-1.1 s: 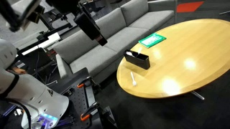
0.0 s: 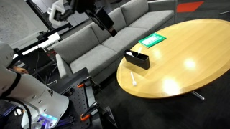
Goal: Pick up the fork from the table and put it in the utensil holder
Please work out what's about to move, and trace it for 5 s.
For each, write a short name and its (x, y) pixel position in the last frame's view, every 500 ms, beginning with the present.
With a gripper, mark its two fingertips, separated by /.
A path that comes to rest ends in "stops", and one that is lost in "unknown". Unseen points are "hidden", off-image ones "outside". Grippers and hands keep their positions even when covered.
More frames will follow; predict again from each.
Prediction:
gripper: (115, 34)/(105, 29) (127, 44)/(115, 42) (129, 46)/(118, 45) (126, 48)/(114, 48) (129, 57)/(117, 59) (136, 75)/(125, 74) (138, 80)/(127, 79) (138, 79)/(127, 80) (137, 76)/(126, 80) (138, 77)/(128, 81) (138, 78)/(130, 81)

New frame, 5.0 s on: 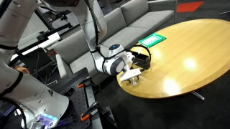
white plastic fork: (133, 79) (134, 79) (138, 76) (141, 65) (138, 55) (138, 51) (140, 52) (142, 55) (144, 57) stops
gripper: (138, 78)/(130, 81) (136, 79)/(134, 80) (140, 77)/(139, 78) (145, 65)/(144, 66) (143, 56)/(142, 57) (143, 51)/(142, 53) (144, 52)/(143, 53) (148, 56)/(148, 57) (144, 56)/(143, 58) (146, 49)/(143, 57) (148, 40)/(143, 51)

